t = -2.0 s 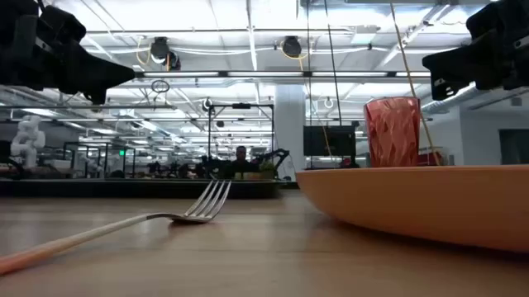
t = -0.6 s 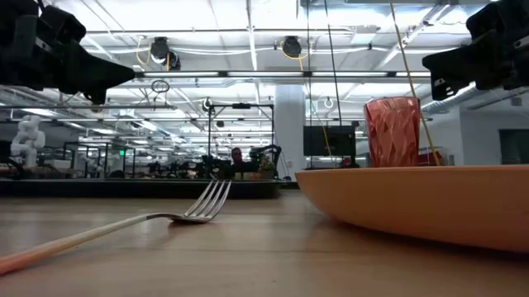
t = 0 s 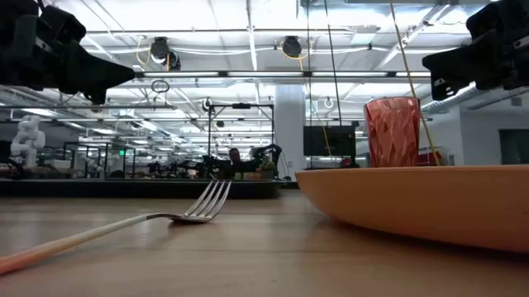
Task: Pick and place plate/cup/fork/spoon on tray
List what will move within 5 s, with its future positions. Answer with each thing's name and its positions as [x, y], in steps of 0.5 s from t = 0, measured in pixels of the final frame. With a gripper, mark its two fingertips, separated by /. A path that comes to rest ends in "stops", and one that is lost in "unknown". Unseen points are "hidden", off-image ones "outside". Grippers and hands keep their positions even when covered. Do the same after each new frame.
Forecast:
robot's left gripper: [135, 77]/[134, 76] [135, 77]/[134, 76] [135, 77]/[134, 76] [135, 77]/[134, 76] [135, 77]/[134, 76] [135, 77]/[134, 76] [132, 25]/[130, 22] outside outside outside outside
robot's right gripper: [428, 70]/[428, 70] [428, 69]/[428, 69] [428, 69]/[428, 69] [428, 69]/[428, 69] [428, 69]/[428, 69] [427, 61]/[427, 61] [426, 50]/[426, 50] [419, 55]/[419, 55] [414, 52]/[414, 52] [383, 34]/[383, 35] [387, 44]/[383, 47]

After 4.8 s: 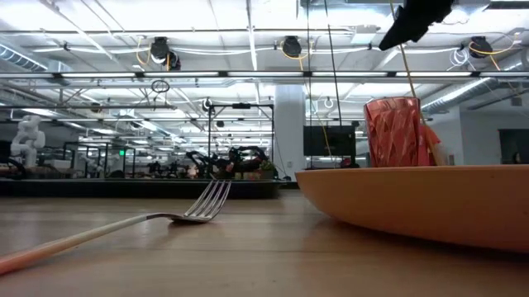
pink translucent faceted cup: [393, 147] [393, 147] [393, 147] [403, 147] [370, 120] [338, 93] [305, 66] [296, 66] [287, 67] [283, 68] [282, 69]
robot's left gripper: outside outside outside outside outside outside outside outside [286, 17]/[288, 7] [255, 37]/[258, 25] [249, 82]/[251, 73]
robot's right gripper: [384, 39]/[382, 42] [393, 66]/[386, 69] [407, 99]/[398, 101] [412, 113]/[411, 113] [385, 93]/[385, 93] [353, 66]/[353, 66] [348, 37]/[348, 37] [329, 37]/[329, 37] [311, 58]/[311, 58] stops

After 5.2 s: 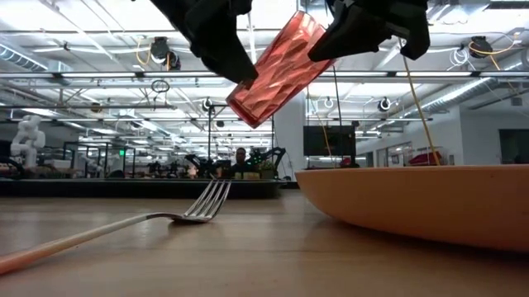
pink translucent faceted cup: [281, 69] [280, 64] [278, 65] [273, 57] [270, 48] [268, 41] [267, 33] [262, 27] [246, 13] [235, 14] [230, 22]
robot's left gripper: [252, 87]/[254, 78] [254, 91]/[254, 83] [257, 93]/[254, 82] [244, 96]/[241, 77] [254, 104]/[244, 89] [257, 97]/[249, 87] [254, 79]/[244, 67] [246, 70]/[237, 58] [233, 48]/[222, 34] [237, 49]/[231, 34] [239, 62]/[244, 50]
robot's right gripper: [312, 56]/[312, 55] [311, 55]/[311, 54] [310, 51]/[310, 50] [306, 46]/[306, 45] [305, 43]/[305, 43] [305, 42]/[305, 42] [306, 44]/[302, 40] [301, 22]/[297, 17] [312, 3]/outside outside outside

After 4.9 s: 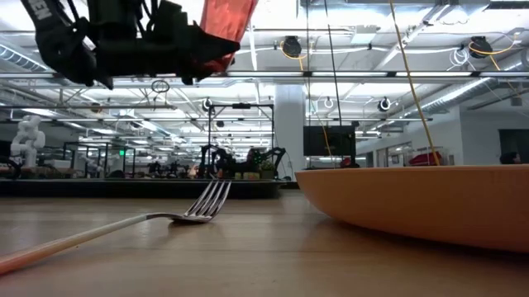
pink translucent faceted cup: [227, 18] [235, 33] [236, 39] [240, 52] [249, 78] [253, 105] [254, 130] [255, 137] [251, 139] [249, 140] [234, 126]
robot's left gripper: [236, 58]/[240, 46] [240, 72]/[248, 64] [238, 75]/[248, 73] [236, 75]/[249, 73] [230, 86]/[243, 88] [193, 37]/[204, 34] [209, 17]/[208, 13] [233, 45]/[226, 50] [238, 79]/[227, 85] [235, 98]/[224, 103] [233, 106]/[231, 107]
robot's right gripper: outside outside outside/[250, 2] [250, 2]/[250, 2] [259, 33]/[259, 33] [258, 65]/[258, 65] [261, 84]/[261, 84] [264, 93]/[264, 93] [263, 90]/[260, 91] [262, 89]/[259, 90] [263, 72]/[260, 73]

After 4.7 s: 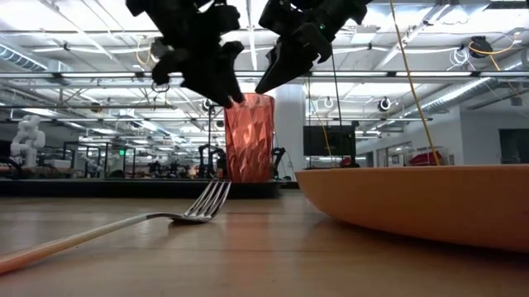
pink translucent faceted cup: [250, 140] [223, 117] [197, 94] [172, 80] [154, 99] [139, 117] [135, 131] [131, 144] [129, 153] stops
robot's left gripper: [240, 103]/[230, 108] [227, 95]/[225, 96] [187, 70]/[186, 70] [168, 44]/[168, 44] [156, 74]/[156, 74] [146, 102]/[146, 102] [146, 123]/[146, 123] [143, 131]/[144, 132] [143, 132]/[145, 132] [145, 129]/[147, 129] [144, 123]/[146, 123]
robot's right gripper: [262, 89]/[259, 90] [273, 46]/[270, 48] [323, 52]/[318, 56] [349, 72]/[344, 74] [350, 67]/[344, 70] [350, 67]/[344, 70] [351, 70]/[346, 73] [354, 75]/[347, 78] stops

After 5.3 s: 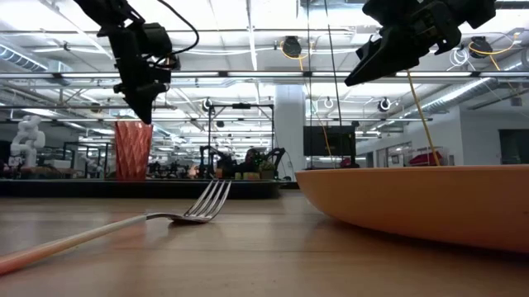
orange plate: [479, 206] [479, 206] [479, 206] [479, 206] [479, 206] [479, 206] [479, 206] [479, 206] [473, 202] [454, 170] [390, 70]
robot's left gripper: [146, 122]/[148, 122] [141, 105]/[143, 105] [145, 66]/[146, 65] [175, 20]/[175, 17] outside outside outside outside outside outside outside
robot's right gripper: [354, 75]/[348, 78] [354, 75]/[348, 78] [352, 69]/[347, 74] [441, 18]/[427, 36] outside outside outside outside outside outside outside

